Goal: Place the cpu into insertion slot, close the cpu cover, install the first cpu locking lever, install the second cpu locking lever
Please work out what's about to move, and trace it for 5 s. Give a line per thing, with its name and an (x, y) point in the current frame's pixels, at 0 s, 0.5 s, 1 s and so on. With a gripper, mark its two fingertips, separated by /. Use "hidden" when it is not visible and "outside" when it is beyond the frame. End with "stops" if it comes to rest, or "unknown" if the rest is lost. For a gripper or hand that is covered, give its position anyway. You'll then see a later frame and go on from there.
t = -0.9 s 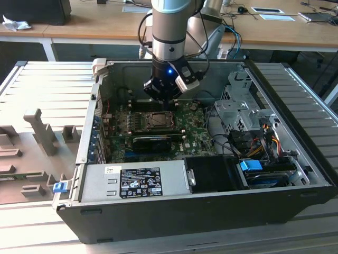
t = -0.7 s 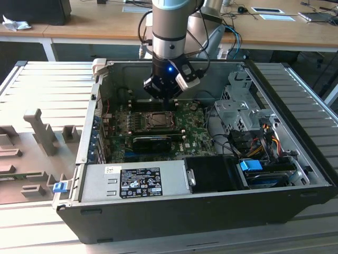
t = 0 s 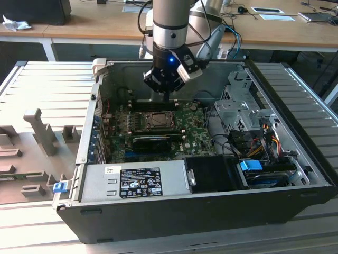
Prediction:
gripper: (166, 102)/(166, 102) (167, 112)/(166, 112) (165, 123)/(164, 123) (155, 124)/(155, 124) (153, 128)/(153, 128) (152, 128)/(152, 128) (150, 129)/(150, 129) (148, 129)/(148, 129) stops

